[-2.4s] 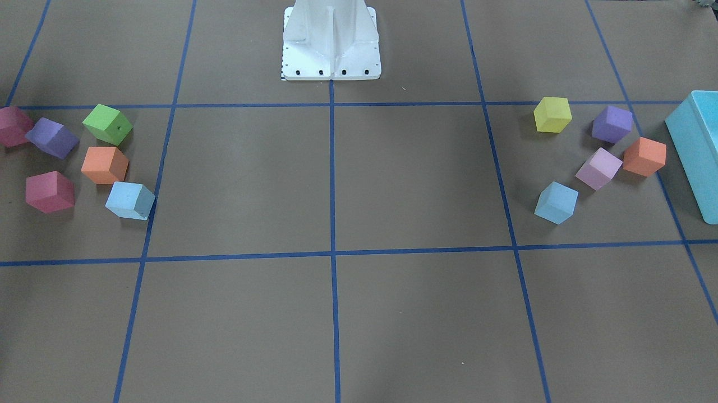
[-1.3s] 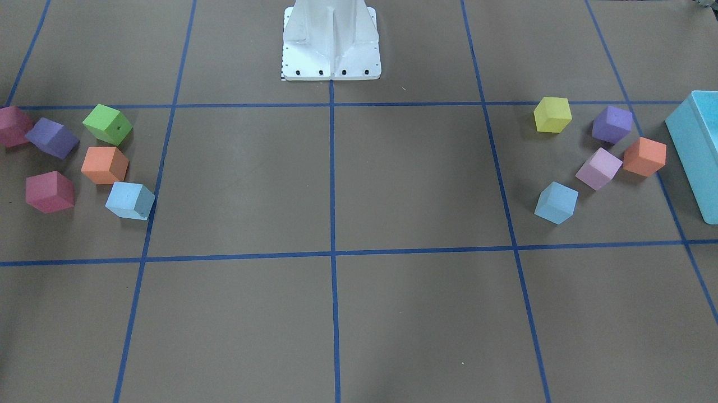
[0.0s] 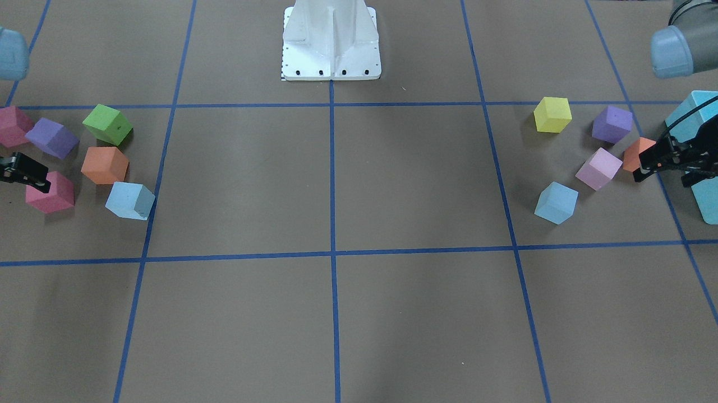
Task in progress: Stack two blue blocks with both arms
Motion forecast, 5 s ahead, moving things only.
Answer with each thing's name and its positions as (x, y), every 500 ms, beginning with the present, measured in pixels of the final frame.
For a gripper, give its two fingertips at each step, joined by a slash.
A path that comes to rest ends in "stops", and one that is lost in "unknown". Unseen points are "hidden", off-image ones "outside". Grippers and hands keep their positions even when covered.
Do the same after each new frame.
robot's left gripper: (683, 183)/(638, 178) (656, 197)/(613, 192) (627, 219)/(584, 214) (612, 225)/(570, 220) (611, 225)/(570, 219) (611, 224)/(570, 219) (606, 223)/(565, 218) (601, 221)/(561, 216) stops
robot's right gripper: (47, 188)/outside (105, 194)/(60, 190) (131, 193)/(87, 188) (141, 194)/(98, 190) (147, 196)/(104, 194) (148, 204)/(106, 202) (146, 204)/(104, 202) (145, 202)/(104, 199) (154, 200)/(116, 198) (150, 201)/(121, 200) (151, 201)/(126, 200)

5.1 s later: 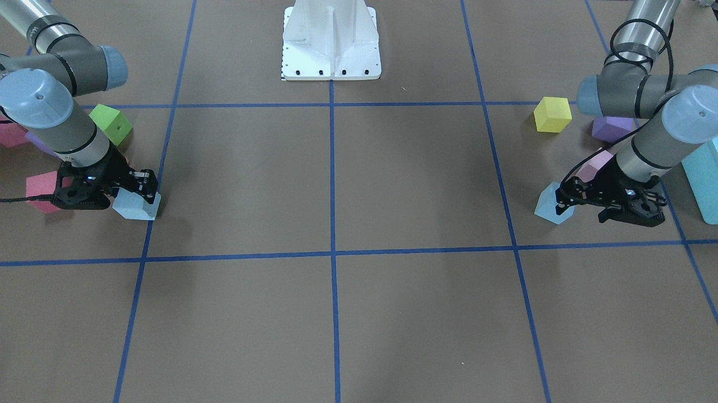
light blue block: (137, 201) (150, 193) (190, 188) (233, 182) (276, 177) (301, 181) (318, 184) (324, 187) (329, 188) stops
light blue block: (556, 203) (556, 203) (556, 203) (556, 203) (556, 203) (552, 200) (543, 195) (528, 189) (513, 184) (499, 184) (485, 185)
robot's left gripper: (598, 220)/(559, 213) (587, 219)/(547, 209) (579, 213)/(540, 201) (581, 212)/(543, 200) (577, 214)/(540, 201) (564, 212)/(540, 204) (551, 203)/(530, 196) (534, 196)/(511, 192) (521, 190)/(497, 187) (507, 190)/(482, 189) (486, 187)/(461, 187)
robot's right gripper: (151, 200)/(126, 200) (165, 191)/(138, 190) (219, 179)/(193, 178) (263, 174)/(237, 172) (298, 178)/(273, 174) (319, 181)/(294, 177) (335, 184)/(311, 181) (340, 188)/(316, 187) (342, 188)/(318, 187) (352, 188)/(313, 187) (317, 192)/(276, 192)

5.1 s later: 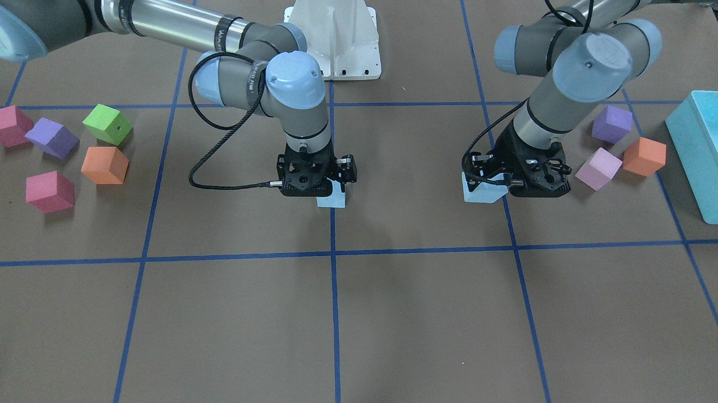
light blue block: (484, 185) (428, 184) (383, 182) (352, 178) (334, 174) (330, 173) (331, 175) stops
robot's left gripper: (481, 186)/(456, 186) (434, 185)/(407, 185) (390, 191)/(362, 192) (363, 184)/(336, 184) (345, 185)/(318, 185) (348, 187)/(322, 188) (346, 187)/(320, 187) (346, 186)/(317, 187) (352, 184)/(310, 183) (374, 195)/(328, 193) (461, 216)/(412, 207)
robot's right gripper: (308, 193)/(267, 193) (242, 209)/(197, 210) (213, 214)/(168, 217) (210, 215)/(164, 218) (210, 215)/(165, 217) (211, 214)/(166, 217) (213, 213)/(168, 217) (214, 213)/(169, 216) (215, 212)/(170, 216) (195, 221)/(149, 223) (107, 227)/(54, 234)

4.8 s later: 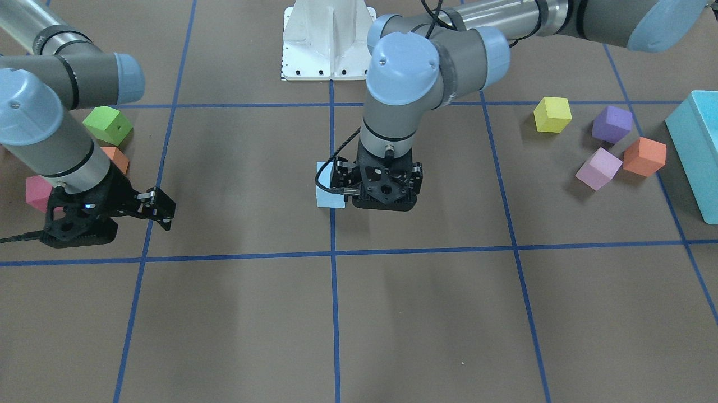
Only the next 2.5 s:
robot's left gripper: (417, 208)/(369, 203) (558, 227)/(507, 211) outside/(676, 198) outside outside outside
robot's right gripper: (143, 229)/(92, 235) (75, 215)/(20, 220) (36, 205)/outside outside outside outside

